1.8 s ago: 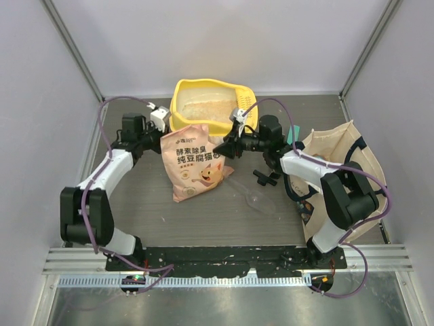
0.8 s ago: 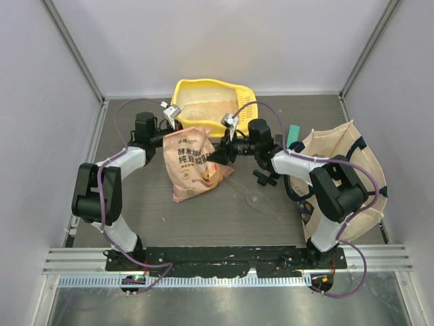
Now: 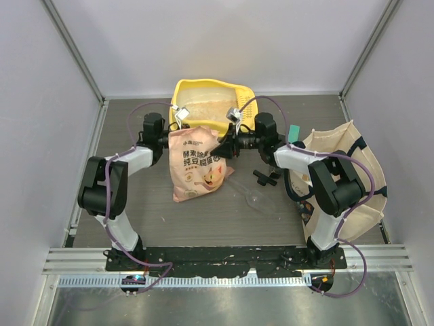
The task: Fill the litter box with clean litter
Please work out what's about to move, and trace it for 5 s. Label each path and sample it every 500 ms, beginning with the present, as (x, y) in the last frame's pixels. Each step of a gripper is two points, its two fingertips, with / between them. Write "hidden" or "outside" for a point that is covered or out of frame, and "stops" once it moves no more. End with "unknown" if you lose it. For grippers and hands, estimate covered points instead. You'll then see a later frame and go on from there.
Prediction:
robot's left gripper: (209, 150)/(209, 150) (211, 150)/(211, 150) (210, 149)/(210, 149) (206, 146)/(206, 146) (199, 144)/(199, 144) (164, 151)/(170, 155) (166, 166)/(175, 175) (164, 160)/(174, 167) (166, 154)/(174, 158) (170, 155)/(171, 155) (175, 147)/(175, 147)
robot's right gripper: (211, 153)/(212, 149) (215, 158)/(217, 147) (208, 156)/(208, 147) (206, 156)/(206, 150) (203, 154)/(203, 153) (205, 153)/(205, 153) (201, 154)/(202, 151) (197, 151)/(197, 148) (194, 146)/(196, 142) (194, 142)/(194, 142) (206, 140)/(206, 140)

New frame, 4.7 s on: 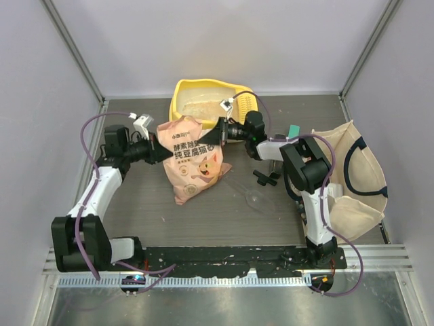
pink cat litter bag: (191, 158) (197, 157) (203, 156) (208, 155) (211, 155) (214, 156) stops
clear plastic scoop: (253, 196) (255, 198) (257, 199) (259, 201) (262, 202) stops
robot's left gripper: (172, 153)/(172, 153) (179, 145)/(179, 145) (182, 145)/(184, 146) (198, 141)/(200, 142) (191, 142)/(191, 141) (194, 143)/(195, 140) (201, 149)/(201, 149) (200, 148)/(200, 147) (197, 150)/(198, 145) (183, 135)/(191, 149) (205, 143)/(204, 166)
robot's right gripper: (199, 141)/(199, 141) (211, 140)/(211, 140) (216, 143)/(216, 143) (218, 143)/(218, 143) (224, 144)/(224, 144) (225, 145)/(225, 145) (226, 144)/(226, 145) (225, 141)/(225, 141) (227, 145)/(227, 145) stops

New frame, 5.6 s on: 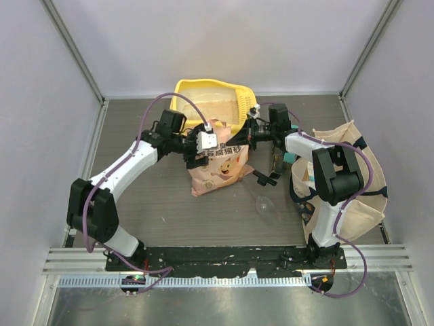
robot's left gripper: (207, 143)/(208, 164) (208, 132)/(218, 148) (180, 131)/(197, 132) (203, 142)/(211, 137) (209, 145)/(213, 142) (211, 143)/(211, 143) (206, 151)/(206, 151) (195, 149)/(200, 138) (207, 142)/(210, 166) (213, 144)/(213, 167) (216, 145)/(217, 165)

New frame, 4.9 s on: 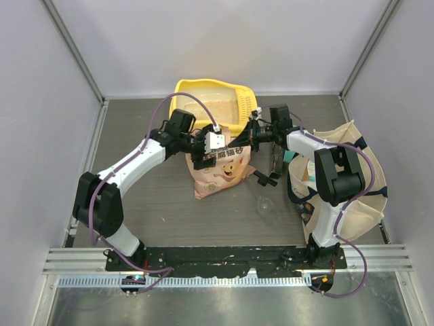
pink cat litter bag: (219, 162) (220, 166) (223, 168) (226, 168) (220, 169) (215, 170) (214, 170) (215, 171) (215, 172) (213, 171) (210, 168)
robot's left gripper: (215, 145)/(216, 166) (216, 150)/(216, 169) (214, 157)/(215, 169) (212, 160)/(213, 163) (205, 168)/(205, 169) (203, 167)/(203, 168) (203, 167)/(203, 168) (203, 166)/(203, 167) (200, 163)/(201, 170) (199, 167)/(199, 168) (187, 156)/(189, 159)
robot's right gripper: (229, 147)/(229, 147) (229, 147)/(229, 147) (233, 150)/(233, 151) (234, 150)/(234, 150) (243, 109)/(249, 113) (235, 151)/(231, 128) (231, 169)/(219, 150) (230, 163)/(218, 146) (230, 159)/(227, 153) (228, 157)/(228, 157) (223, 152)/(223, 152)

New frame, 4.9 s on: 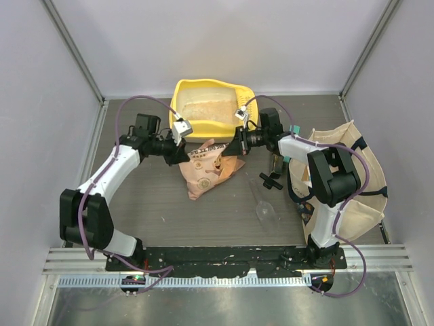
pink cat litter bag: (210, 168) (210, 166) (212, 167) (209, 169) (203, 171) (200, 170) (200, 172) (201, 173) (201, 174) (203, 173) (205, 171)
robot's left gripper: (189, 158)/(190, 159) (205, 136)/(209, 150) (215, 148)/(217, 156) (216, 159)/(216, 159) (205, 164)/(205, 165) (202, 166)/(202, 166) (199, 157)/(200, 167) (195, 166)/(194, 167) (197, 164)/(198, 167) (220, 158)/(220, 160) (223, 156)/(223, 156)
robot's right gripper: (223, 153)/(223, 153) (223, 150)/(224, 150) (227, 154)/(227, 154) (246, 129)/(250, 119) (222, 161)/(221, 145) (214, 171)/(212, 157) (215, 170)/(215, 164) (216, 165)/(216, 164) (217, 165)/(217, 164) (218, 163)/(218, 162) (253, 139)/(258, 130)

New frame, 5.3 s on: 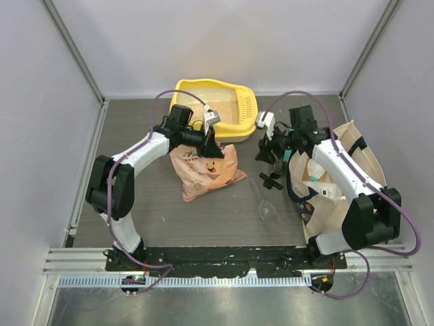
black bag clip: (271, 181) (271, 181) (271, 181) hidden hidden hidden (264, 164) (258, 160) (252, 155) (245, 154) (240, 154)
robot's left gripper: (223, 155)/(223, 156) (223, 155)/(223, 156) (223, 155)/(223, 156) (223, 156)/(223, 156) (222, 157)/(222, 157) (222, 156)/(222, 157) (222, 155)/(222, 156) (220, 151)/(223, 156) (223, 126)/(227, 138) (230, 135)/(229, 151) (232, 141)/(231, 150)
robot's right gripper: (257, 158)/(261, 146) (261, 180)/(262, 171) (254, 170)/(257, 161) (265, 185)/(267, 178) (267, 185)/(268, 182) (267, 178)/(267, 178) (271, 160)/(272, 160) (263, 159)/(263, 159) (258, 150)/(258, 150) (253, 147)/(253, 146) (244, 149)/(244, 149)

